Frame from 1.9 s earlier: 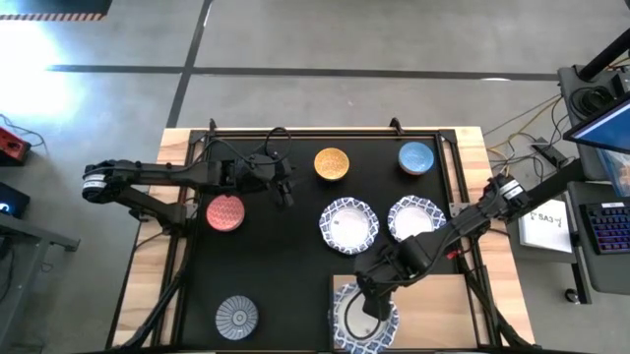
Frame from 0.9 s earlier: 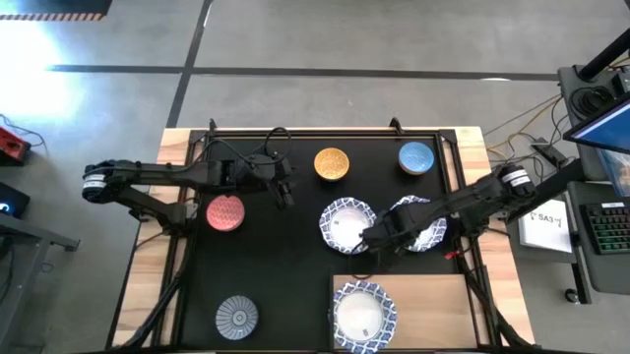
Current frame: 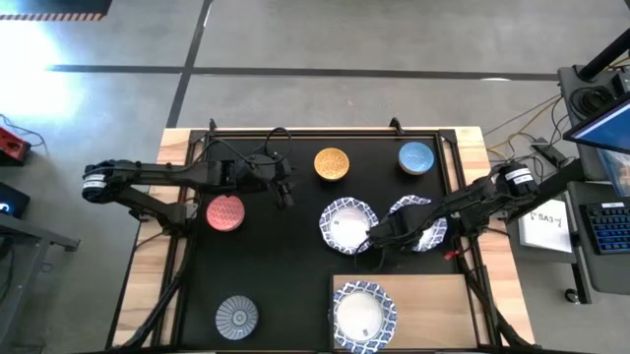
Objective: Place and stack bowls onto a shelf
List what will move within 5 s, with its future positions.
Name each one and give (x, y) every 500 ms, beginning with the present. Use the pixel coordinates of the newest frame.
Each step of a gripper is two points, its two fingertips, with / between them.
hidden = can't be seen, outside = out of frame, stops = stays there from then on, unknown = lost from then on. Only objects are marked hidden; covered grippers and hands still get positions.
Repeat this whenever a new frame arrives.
blue and white patterned plate: (417, 223) (396, 225) (375, 226) (354, 227) (353, 229) (352, 231) (353, 234) (355, 236) (359, 253) (366, 267) (370, 272)
left gripper: (301, 182)/(297, 171) (313, 194)/(312, 178) (325, 206)/(327, 186) (337, 218)/(343, 193) (342, 234)/(348, 217) (345, 239)/(348, 232) (345, 244)/(347, 240) (345, 246)/(346, 242) (345, 265)/(347, 262) (345, 279)/(348, 275) (349, 286)/(352, 282)
right gripper: (411, 249)/(408, 242) (398, 245)/(396, 238) (385, 240)/(384, 235) (372, 236)/(371, 231) (371, 237)/(370, 232) (369, 237)/(368, 232) (370, 240)/(368, 230) (375, 242)/(371, 224) (380, 246)/(374, 225) (384, 247)/(378, 226) (385, 247)/(379, 226)

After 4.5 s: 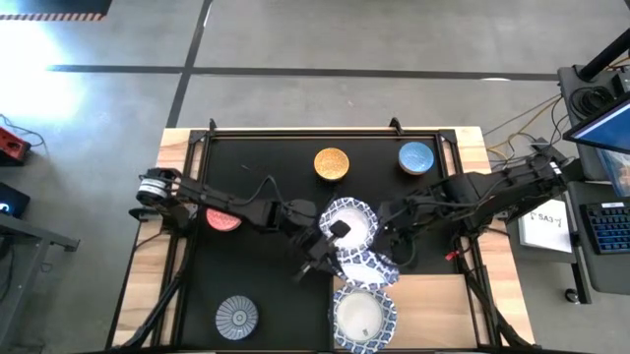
blue and white patterned plate: (366, 267) (370, 272) (374, 283) (377, 294) (379, 298) (377, 301) (373, 309) (370, 316) (366, 319) (363, 322) (362, 324)
left gripper: (345, 279)/(348, 275) (349, 286)/(352, 282) (353, 297)/(356, 293) (357, 310)/(360, 306) (359, 315)/(362, 311) (358, 319)/(360, 315) (354, 329)/(357, 325) (350, 336)/(353, 332) (346, 340)/(349, 336) (341, 343)/(344, 339) (337, 350)/(348, 336)

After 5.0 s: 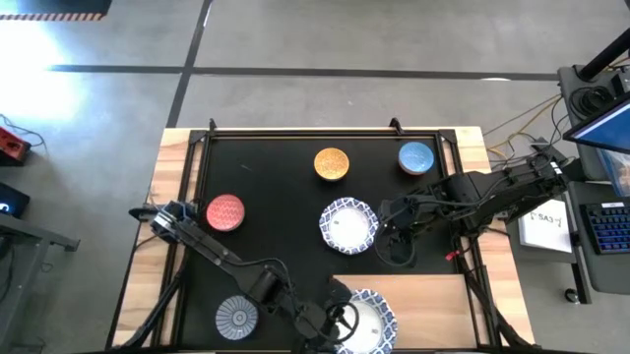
left gripper: (337, 350)/(348, 336) (311, 298)/(323, 275) (286, 247)/(290, 227) (292, 245)/(296, 228) (297, 245)/(299, 228) (297, 243)/(299, 228) (296, 243)/(299, 228) stops
right gripper: (385, 247)/(379, 226) (385, 247)/(379, 226) (388, 252)/(379, 233) (384, 260)/(373, 242) (373, 263)/(362, 244) (367, 244)/(356, 232) (371, 226)/(358, 218) (375, 225)/(362, 219) (376, 226)/(365, 221) (374, 226)/(368, 223) (371, 226)/(366, 223)

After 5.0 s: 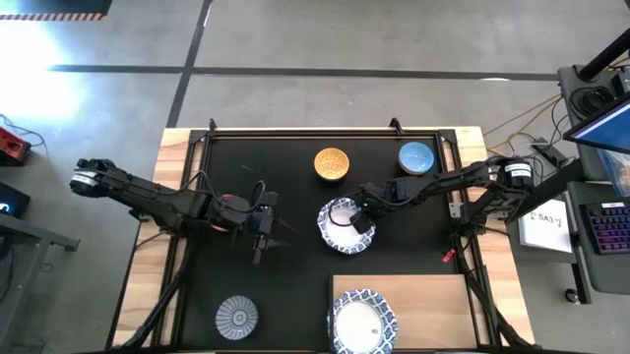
blue and white patterned plate: (346, 225) (346, 229) (345, 221) (347, 197) (355, 259) (370, 319) (373, 319) (369, 321) (366, 323) stops
left gripper: (291, 245)/(298, 231) (291, 241)/(297, 228) (295, 228)/(297, 214) (291, 212)/(290, 198) (288, 208)/(286, 195) stops
right gripper: (371, 226)/(366, 223) (371, 228)/(366, 225) (371, 220)/(366, 217) (373, 195)/(372, 191) (380, 248)/(378, 244) (392, 299)/(389, 296) (396, 303)/(392, 301) (392, 306)/(387, 305) (389, 307)/(384, 306) (387, 309)/(381, 308) (387, 313)/(374, 315)

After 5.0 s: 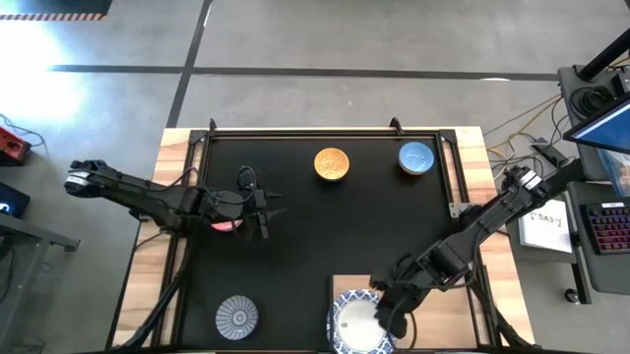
blue and white patterned plate: (362, 324) (362, 324) (362, 324) (363, 323) (365, 319) (368, 315) stops
blue and white patterned plate: (361, 325) (361, 325) (361, 325) (363, 324) (366, 319) (368, 314) stops
right gripper: (388, 312)/(375, 315) (370, 326)/(354, 315) (363, 322)/(350, 309) (365, 311)/(353, 300) (369, 294)/(358, 281) (374, 276)/(362, 261) (380, 252)/(370, 236) (391, 219)/(382, 203) (401, 187)/(394, 170) (404, 179)/(401, 164) (404, 178)/(406, 164)

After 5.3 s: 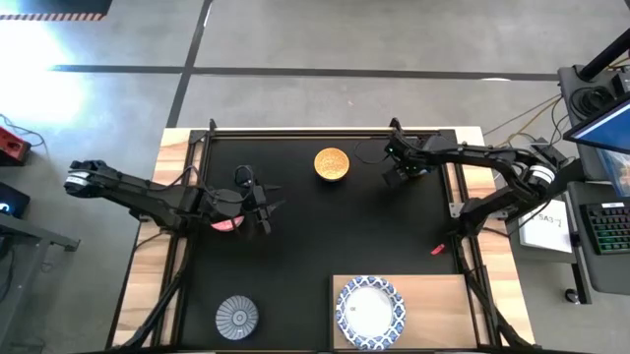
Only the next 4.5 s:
small blue bowl: (415, 158) (418, 161) (418, 171) (409, 187) (414, 218) (429, 256) (445, 294) hidden hidden hidden
left gripper: (285, 201)/(283, 187) (285, 201)/(283, 187) (285, 201)/(283, 187) (285, 201)/(283, 187) (284, 198)/(281, 184) (282, 193)/(278, 180) (280, 189)/(275, 175) stops
right gripper: (405, 177)/(409, 164) (407, 175)/(411, 169) (406, 182)/(409, 177) (397, 197)/(400, 192) (401, 226)/(404, 221) (416, 264)/(419, 259) (430, 302)/(433, 297) (433, 313)/(436, 308) (433, 317)/(436, 312) (433, 321)/(436, 316)

